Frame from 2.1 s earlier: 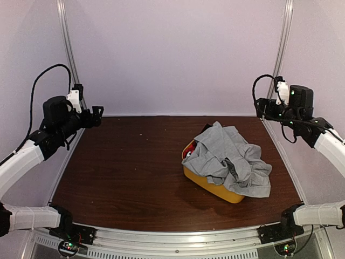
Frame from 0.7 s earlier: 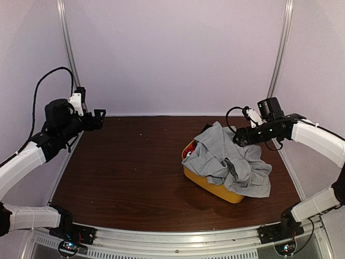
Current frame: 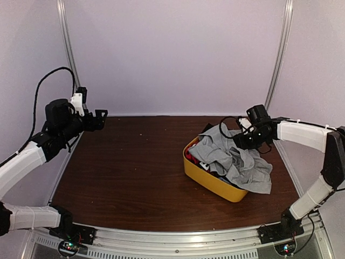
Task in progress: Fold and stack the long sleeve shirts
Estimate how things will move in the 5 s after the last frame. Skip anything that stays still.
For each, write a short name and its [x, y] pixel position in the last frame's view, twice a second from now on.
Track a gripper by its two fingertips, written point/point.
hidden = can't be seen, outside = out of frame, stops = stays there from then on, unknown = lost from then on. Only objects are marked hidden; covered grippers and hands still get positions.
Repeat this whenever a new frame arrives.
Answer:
grey long sleeve shirt: [234, 158] [249, 143] [265, 135] [267, 134] [267, 133] [262, 126] [216, 125] [146, 164] [140, 182] stops
yellow plastic basket: [222, 168] [242, 152] [259, 142] [262, 142] [263, 142] [263, 142] [263, 142] [263, 142] [264, 142] [265, 142] [267, 141]
red and black plaid shirt: [220, 158] [239, 142] hidden hidden hidden hidden [265, 130] [265, 130] [266, 130] [267, 129] [269, 128]
robot's left gripper: [88, 111]/[107, 112] [89, 112]/[107, 112] [89, 112]/[108, 113] [89, 112]/[108, 113] [89, 112]/[108, 113] [89, 112]/[107, 113] [88, 112]/[107, 113] [88, 112]/[107, 113] [89, 112]/[108, 113] [96, 123]/[113, 123] [109, 149]/[124, 148]
robot's right gripper: [234, 147]/[245, 145] [259, 133]/[269, 133] [278, 127]/[288, 127] [284, 123]/[296, 124] [267, 105]/[285, 108] [256, 122]/[258, 122] [202, 51]/[203, 51] [173, 106]/[191, 101] [239, 126]/[259, 123] [251, 141]/[265, 139] [231, 129]/[249, 125]

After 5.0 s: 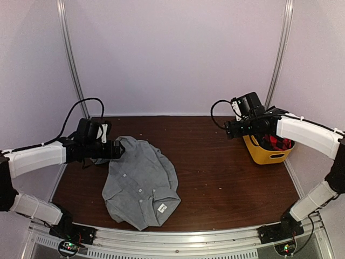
grey long sleeve shirt: [140, 182] [140, 182] [140, 182] [141, 181] [178, 164] [193, 158] [192, 157] [192, 153] [198, 153] [204, 153] [184, 144]
robot's left gripper: [110, 150]/[125, 150] [141, 151]/[142, 151] [142, 140]/[146, 140] [121, 132]/[132, 132] [116, 135]/[132, 138] [123, 143]/[138, 148] [129, 153]/[144, 159] [150, 165]/[163, 175] [159, 159]/[172, 170] [165, 158]/[165, 159] [145, 98]/[145, 98]
robot's right gripper: [227, 130]/[246, 125] [177, 172]/[191, 164] [162, 175]/[171, 171] [167, 173]/[167, 173] [220, 122]/[230, 121] [203, 167]/[217, 160] [207, 176]/[213, 172] [230, 134]/[230, 134] [239, 135]/[240, 135] [240, 136]/[241, 135] [236, 111]/[236, 111]

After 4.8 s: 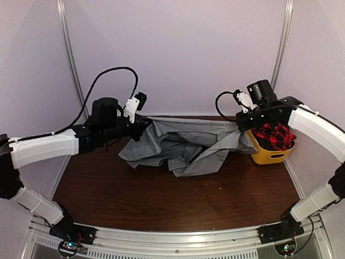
grey long sleeve shirt: [187, 145] [180, 144] [181, 165] [179, 166] [178, 166] [177, 165] [178, 164] [181, 164] stops
robot's left gripper: [151, 122]/[151, 122] [143, 111]/[143, 111] [148, 146]/[149, 146] [148, 140]/[148, 140] [148, 139]/[148, 139] [146, 137]/[146, 137] [145, 137]/[145, 137] [142, 139]/[147, 141] [145, 157]/[155, 162] [147, 159]/[159, 162] [152, 162]/[155, 162]
robot's right gripper: [239, 122]/[239, 122] [237, 110]/[238, 110] [226, 141]/[227, 140] [223, 140]/[236, 136] [221, 152]/[233, 147] [226, 161]/[236, 158] [229, 162]/[230, 162] [238, 145]/[238, 144] [234, 142]/[235, 142] stops

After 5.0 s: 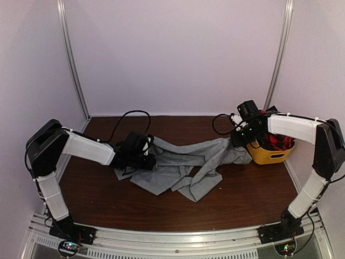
grey long sleeve shirt: [182, 165] [183, 158] [179, 139] [175, 119] [171, 99] [173, 115] [178, 147] [179, 159] [178, 159] [178, 160] [180, 162]
robot's left gripper: [152, 162]/[156, 162] [138, 139]/[138, 139] [113, 97]/[113, 97] [86, 45]/[86, 45] [36, 44]/[36, 44] [56, 47]/[56, 47] [109, 110]/[109, 110] [122, 126]/[122, 126] [112, 113]/[123, 111] [122, 140]/[132, 138] [127, 160]/[136, 159]
robot's right gripper: [234, 142]/[234, 142] [239, 130]/[239, 130] [242, 92]/[242, 92] [247, 54]/[247, 54] [298, 44]/[298, 44] [284, 51]/[284, 52] [232, 98]/[232, 98] [217, 124]/[221, 123] [218, 113]/[231, 111] [211, 142]/[223, 141] [214, 152]/[226, 152]

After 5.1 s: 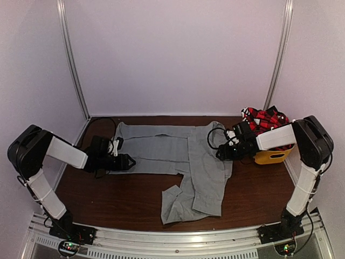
grey long sleeve shirt: [181, 163] [186, 173] [186, 173] [185, 173] [185, 172] [185, 170] stops
robot's left gripper: [127, 164]/[135, 163] [119, 178]/[127, 177] [129, 154]/[139, 154] [133, 169]/[139, 170] [127, 176]/[132, 177] [128, 174]/[134, 174] [129, 173]/[134, 174] [129, 171]/[136, 171] [130, 169]/[136, 170] stops
robot's right gripper: [217, 155]/[229, 155] [227, 164]/[240, 164] [216, 151]/[229, 152] [217, 155]/[222, 155] [216, 125]/[216, 125] [212, 121]/[214, 122] [214, 134]/[226, 136] [219, 148]/[229, 149] [217, 125]/[217, 125] [210, 101]/[210, 101] [210, 101]/[219, 106]

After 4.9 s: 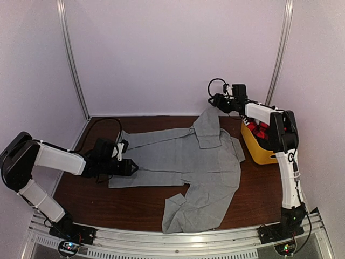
robot's left gripper: [130, 168]/[138, 168] [124, 157]/[137, 157] [121, 159]/[137, 159] [117, 166]/[132, 167] [116, 165]/[131, 166] [116, 164]/[131, 165] [117, 163]/[131, 165] [117, 162]/[131, 166] [118, 163]/[132, 167] [119, 164]/[133, 168] [126, 172]/[139, 178]
robot's right gripper: [209, 100]/[217, 105] [223, 111]/[239, 115] [215, 158]/[232, 155] [212, 188]/[228, 181] [212, 197]/[225, 190] [213, 200]/[223, 194] [222, 195]/[223, 194] [211, 195]/[222, 188] [200, 212]/[212, 199] [204, 204]/[205, 204] [218, 187]/[218, 187]

